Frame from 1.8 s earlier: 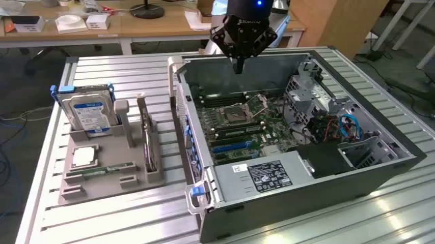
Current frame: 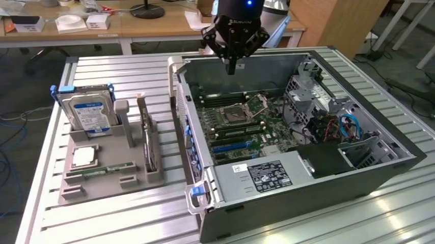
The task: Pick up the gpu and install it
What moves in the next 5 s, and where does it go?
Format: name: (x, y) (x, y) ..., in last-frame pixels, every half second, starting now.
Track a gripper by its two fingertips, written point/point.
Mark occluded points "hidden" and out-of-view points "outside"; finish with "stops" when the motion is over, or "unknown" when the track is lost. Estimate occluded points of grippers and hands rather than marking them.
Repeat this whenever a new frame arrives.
gripper: (229, 73)/(229, 73) (226, 73)/(226, 73) (223, 74)/(223, 74) (220, 74)/(220, 74) (216, 74)/(216, 74) (213, 75)/(213, 75) (209, 75)/(209, 75) (205, 75)/(205, 75) (202, 76)/(202, 76) (198, 76)/(198, 76) (195, 76)/(195, 76)

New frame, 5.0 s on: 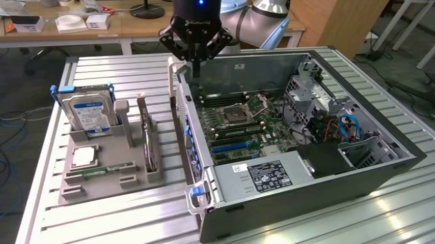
gripper: (195, 76)/(195, 76) (192, 77)/(192, 77) (189, 77)/(189, 77) (185, 77)/(185, 77) (181, 78)/(180, 78) (174, 78)/(174, 78) (169, 79)/(168, 79) (163, 80)/(163, 80) (157, 80)/(157, 80) (151, 81)/(151, 81) (145, 82)/(144, 82)

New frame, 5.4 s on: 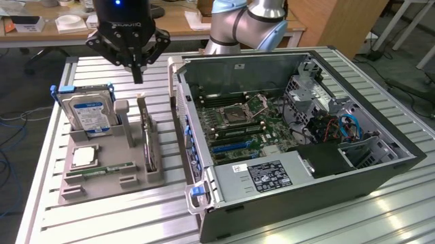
gripper: (139, 82)/(139, 82) (133, 83)/(132, 83) (131, 83)/(131, 83) (131, 83)/(131, 83) (131, 83)/(131, 83) (134, 83)/(128, 83) (139, 83)/(123, 84) (139, 83)/(121, 84) (139, 83)/(121, 85) (139, 88)/(121, 90) (140, 93)/(122, 96)

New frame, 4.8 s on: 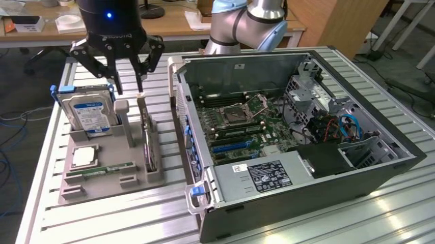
gripper: (140, 91)/(122, 94) (140, 96)/(123, 99) (141, 100)/(123, 102) (141, 100)/(124, 103) (142, 102)/(124, 104) (142, 104)/(125, 106) (143, 106)/(125, 109) (143, 109)/(126, 112) (143, 112)/(126, 115) (144, 115)/(127, 118) (144, 117)/(127, 120)

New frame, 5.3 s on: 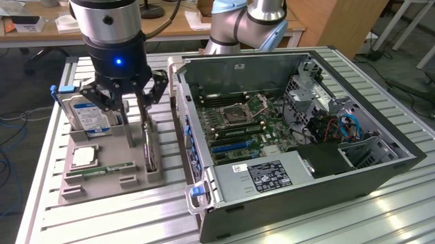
gripper: (144, 119)/(127, 122) (145, 122)/(128, 125) (146, 123)/(129, 126) (148, 125)/(131, 128) (148, 127)/(132, 130) (149, 129)/(132, 132) (150, 131)/(133, 134) (150, 133)/(134, 137) (150, 135)/(134, 139) stops

